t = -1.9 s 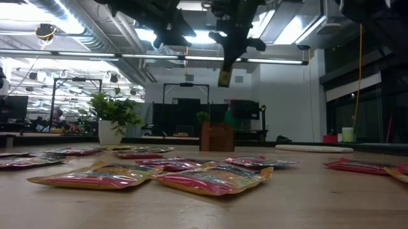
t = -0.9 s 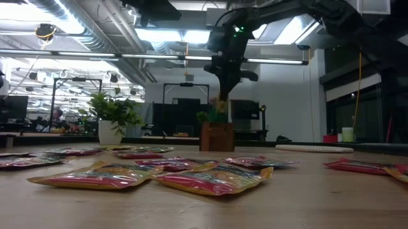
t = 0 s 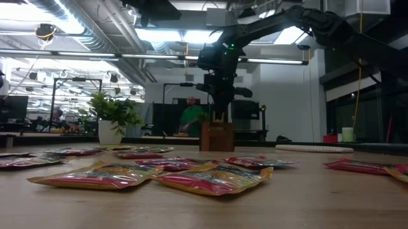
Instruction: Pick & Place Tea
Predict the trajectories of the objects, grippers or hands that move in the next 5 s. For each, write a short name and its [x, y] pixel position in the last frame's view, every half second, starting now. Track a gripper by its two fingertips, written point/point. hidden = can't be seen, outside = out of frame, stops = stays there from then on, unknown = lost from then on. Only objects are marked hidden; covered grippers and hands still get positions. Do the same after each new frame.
yellow tea packet: [218, 122] [216, 124] [215, 124] [215, 126] [215, 133] [215, 137] stops
robot's left gripper: [181, 19]/[182, 17] [181, 19]/[182, 17] [181, 19]/[182, 17] [181, 19]/[182, 17] [181, 19]/[182, 17] [181, 19]/[182, 18] [180, 22]/[181, 20] [175, 19]/[176, 17] [161, 19]/[161, 17] [149, 29]/[149, 27] [141, 22]/[141, 19]
robot's right gripper: [218, 119]/[218, 119] [215, 118]/[215, 118] [214, 117]/[213, 117] [212, 117]/[209, 116] [211, 116]/[207, 115] [214, 118]/[213, 117] [222, 108]/[222, 108] [213, 64]/[213, 64] [186, 41]/[186, 41] [171, 66]/[171, 66] [169, 56]/[169, 56]

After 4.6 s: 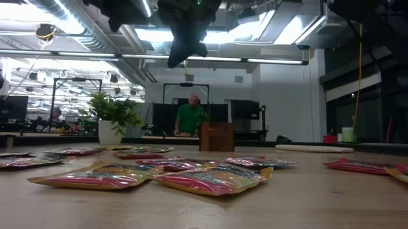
robot's left gripper: [149, 24]/[149, 22] [139, 21]/[139, 19] [139, 21]/[139, 19] [137, 33]/[137, 31] [128, 48]/[128, 47] [128, 38]/[128, 35] [125, 44]/[125, 41] [125, 44]/[125, 42] [123, 50]/[123, 47] [124, 61]/[124, 59] [125, 65]/[125, 63]
robot's right gripper: [170, 66]/[170, 66] [167, 47]/[167, 47] [155, 59]/[155, 59] [176, 105]/[176, 105] [182, 119]/[182, 119] [176, 116]/[176, 116] [165, 110]/[165, 110] [152, 116]/[152, 116] [171, 139]/[171, 139] [173, 138]/[173, 138] [173, 152]/[173, 152]

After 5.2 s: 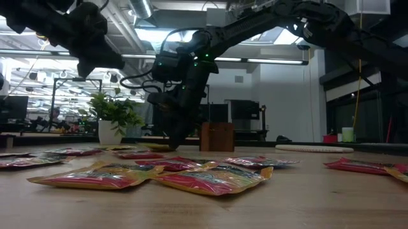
yellow tea packet: [156, 147] [156, 147] [155, 147] [155, 147] [155, 147] [155, 147] [158, 143] [161, 139] [164, 127] [164, 86] [161, 68]
robot's left gripper: [124, 70]/[125, 67] [112, 87]/[112, 84] [103, 114]/[100, 114] [121, 126]/[108, 128] [133, 141]/[122, 151] [144, 141]/[136, 151] [145, 141]/[139, 148] [142, 146]/[142, 146] [153, 124]/[153, 125] [152, 75]/[152, 75] [150, 50]/[150, 51]
robot's right gripper: [172, 152]/[172, 152] [171, 152]/[171, 152] [171, 152]/[171, 152] [171, 152]/[171, 152] [171, 152]/[171, 152] [171, 152]/[171, 152] [169, 151]/[169, 151] [168, 151]/[169, 151] [166, 112]/[167, 112] [178, 62]/[179, 62] [179, 44]/[184, 50]

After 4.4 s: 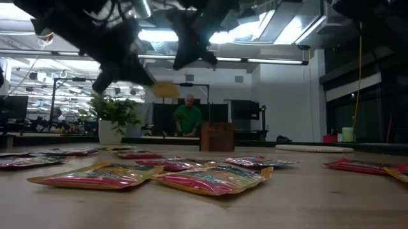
yellow tea packet: [164, 90] [161, 72] [158, 54] [157, 49] [156, 48] [159, 43] [161, 37] [165, 34] [175, 39] [185, 45] [187, 46]
robot's left gripper: [153, 84]/[153, 84] [150, 52]/[150, 52] [149, 49]/[149, 49] [149, 45]/[149, 45] [148, 46]/[148, 46] [148, 45]/[148, 45] [147, 44]/[147, 45] [157, 33]/[157, 33] [168, 42]/[168, 42] [179, 43]/[179, 43] [177, 46]/[177, 46]
robot's right gripper: [176, 70]/[176, 70] [181, 46]/[185, 50] [166, 29]/[173, 41] [168, 32]/[175, 43] [182, 41]/[189, 51] [222, 1]/[228, 8] [209, 19]/[214, 30] [200, 16]/[203, 31] [193, 37]/[196, 51] [189, 37]/[192, 51] [189, 39]/[191, 49]

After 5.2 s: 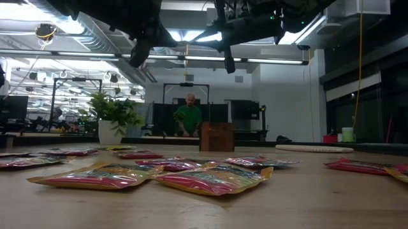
yellow tea packet: [187, 45] [186, 46] [185, 45] [186, 44] [187, 44] [186, 44] [187, 44] [188, 45] [188, 55] [192, 74] [198, 88]
robot's left gripper: [178, 46]/[178, 46] [174, 18]/[176, 20] [164, 12]/[168, 10] [165, 25]/[167, 14] [173, 33]/[172, 19] [181, 41]/[180, 26] [181, 41]/[181, 35] [183, 38]/[183, 38] [183, 50]/[183, 50] [177, 68]/[177, 68] [193, 85]/[193, 85]
robot's right gripper: [190, 43]/[191, 44] [191, 45]/[191, 46] [193, 45]/[193, 46] [197, 51]/[197, 52] [198, 50]/[198, 50] [198, 50]/[197, 50] [198, 50]/[198, 50] [199, 52]/[199, 52] [199, 32]/[199, 40] [218, 1]/[217, 14] [228, 2]/[228, 14]

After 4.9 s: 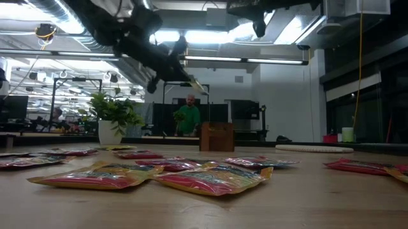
yellow tea packet: [197, 86] [202, 97] [207, 109] [209, 117] [207, 121] [210, 124] hidden hidden hidden hidden hidden
robot's left gripper: [192, 82]/[192, 82] [198, 93]/[198, 93] [204, 105]/[204, 105] [204, 110]/[204, 110] [204, 116]/[204, 116] [204, 117]/[206, 116] [202, 119]/[208, 115] [203, 119]/[203, 118] [198, 116]/[198, 116] [194, 119]/[194, 119] [195, 124]/[195, 124]
robot's right gripper: [227, 1]/[228, 14] [229, 14]/[231, 25] [230, 22]/[233, 32] [230, 22]/[233, 33] [230, 23]/[233, 33] [230, 23]/[233, 33] [230, 23]/[233, 33] [230, 23]/[233, 33] [239, 45]/[241, 48] [240, 57]/[240, 58] [240, 59]/[240, 59]

